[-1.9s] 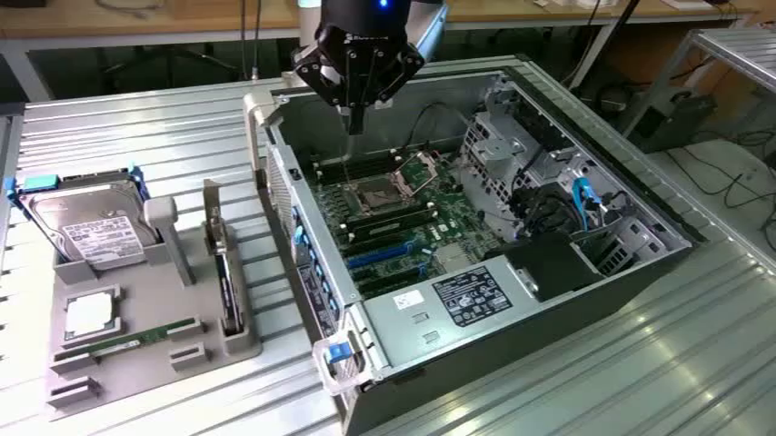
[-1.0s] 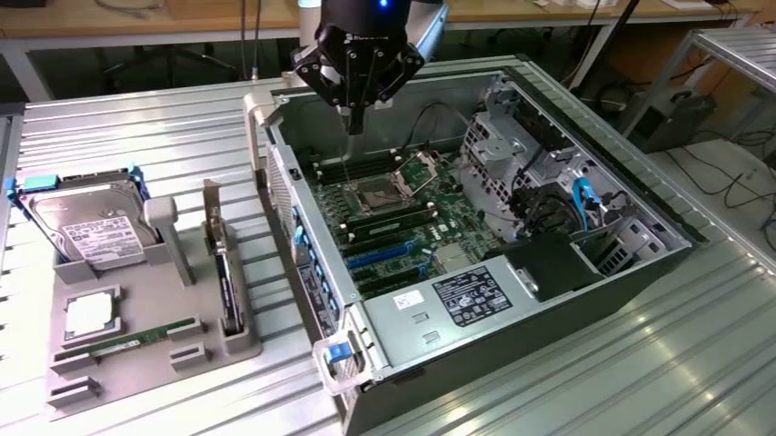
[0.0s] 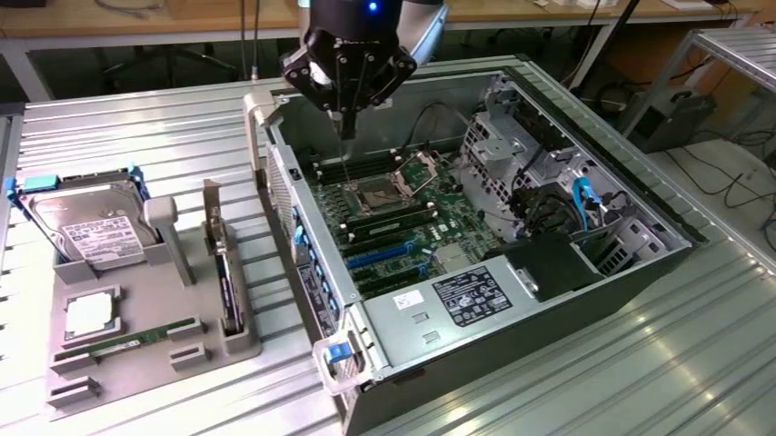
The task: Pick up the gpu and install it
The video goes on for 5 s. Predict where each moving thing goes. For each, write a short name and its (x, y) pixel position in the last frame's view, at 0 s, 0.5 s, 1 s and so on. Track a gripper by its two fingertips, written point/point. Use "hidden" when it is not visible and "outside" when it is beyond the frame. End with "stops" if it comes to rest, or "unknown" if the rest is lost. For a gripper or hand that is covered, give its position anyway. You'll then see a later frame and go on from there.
gripper: (347, 134)/(346, 134) (335, 142)/(334, 142) (323, 150)/(322, 150) (308, 157)/(307, 157) (281, 166)/(280, 167) (258, 177)/(257, 177) (234, 189)/(233, 189) (211, 201)/(210, 201) stops

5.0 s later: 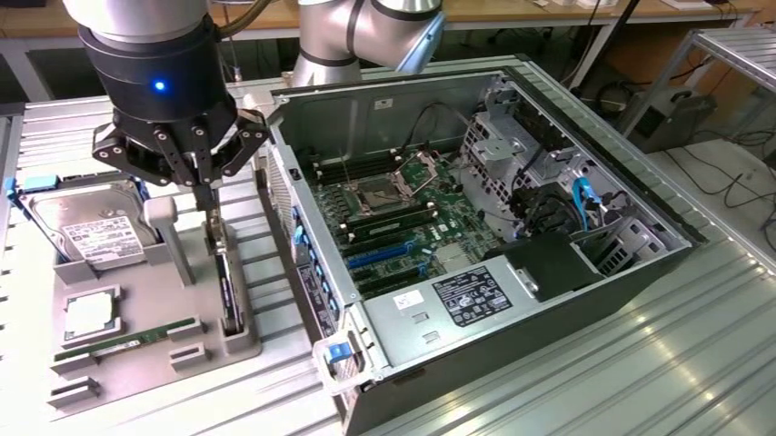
gripper: (208, 203)/(207, 203) (212, 202)/(203, 204) (225, 200)/(189, 205) (227, 209)/(191, 215) (228, 216)/(194, 222) (230, 222)/(196, 228) (231, 228)/(198, 234) (232, 233)/(200, 239) (234, 239)/(202, 245) (235, 246)/(204, 252) (236, 251)/(206, 257)

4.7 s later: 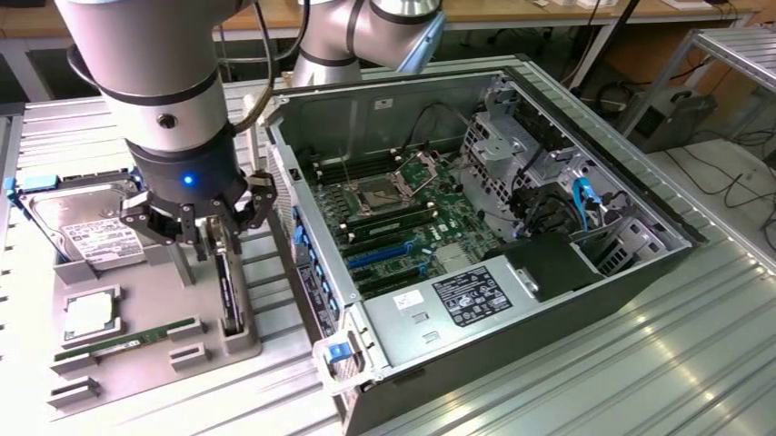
gripper: (236, 248)/(205, 254) (237, 253)/(206, 259) (238, 258)/(208, 264) (237, 262)/(207, 267) (235, 264)/(206, 270) (236, 266)/(206, 272) (236, 268)/(207, 273) (237, 269)/(207, 274) (233, 270)/(212, 274) stops

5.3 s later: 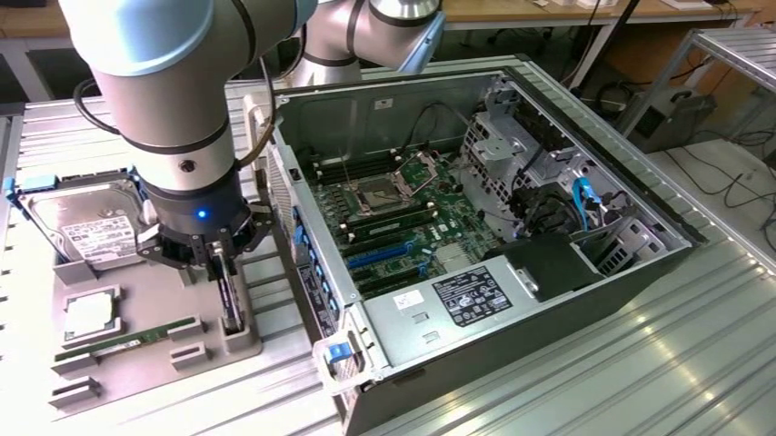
graphics card: (223, 269) (221, 264) (219, 259) (218, 254) (216, 249) (213, 241) (210, 232) (212, 212) (228, 190) (257, 170) (288, 163)
gripper: (229, 271)/(214, 274) (229, 271)/(214, 274) (227, 265)/(212, 269) (224, 254)/(209, 258) (221, 242)/(205, 246) (219, 231)/(202, 235) (216, 218)/(199, 222) (217, 200)/(197, 204) (228, 181)/(208, 185) (258, 153)/(238, 156) (288, 140)/(268, 143)

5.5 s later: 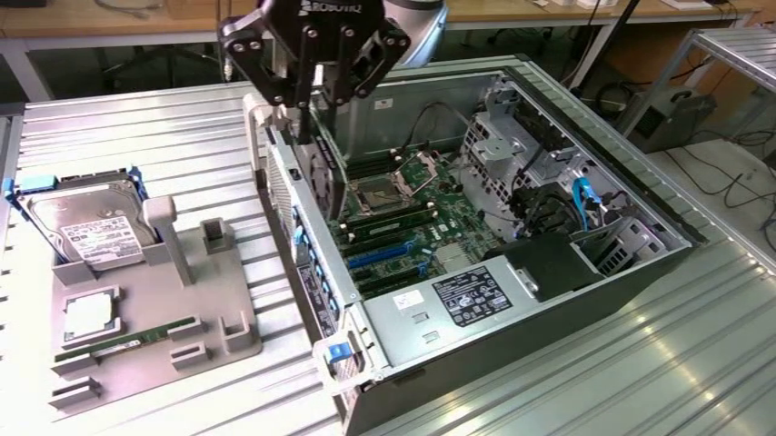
graphics card: (319, 159) (353, 157) (376, 154) (393, 149) (401, 149) (409, 150) (417, 150) (424, 150) (426, 149) stops
gripper: (320, 135)/(301, 138) (357, 136)/(340, 138) (381, 137)/(365, 139) (397, 135)/(382, 137) (416, 136)/(402, 138) (431, 140)/(418, 142) (435, 141)/(422, 142) stops

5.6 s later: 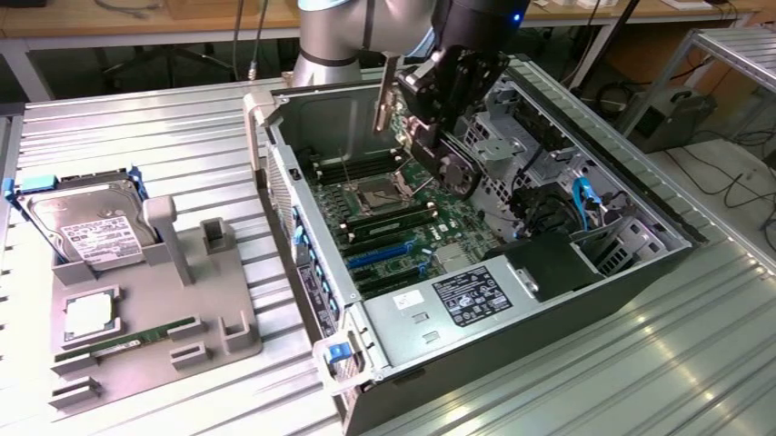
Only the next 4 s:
graphics card: (432, 145) (432, 144) (431, 143) (430, 144) (427, 146) (424, 149) (421, 152) (417, 157) (412, 162)
gripper: (442, 138)/(431, 143) (442, 138)/(432, 143) (442, 138)/(433, 144) (441, 139)/(433, 146) (439, 140)/(433, 148) (436, 143)/(432, 151) (434, 145)/(431, 154) (431, 150)/(430, 160) (428, 155)/(429, 165)

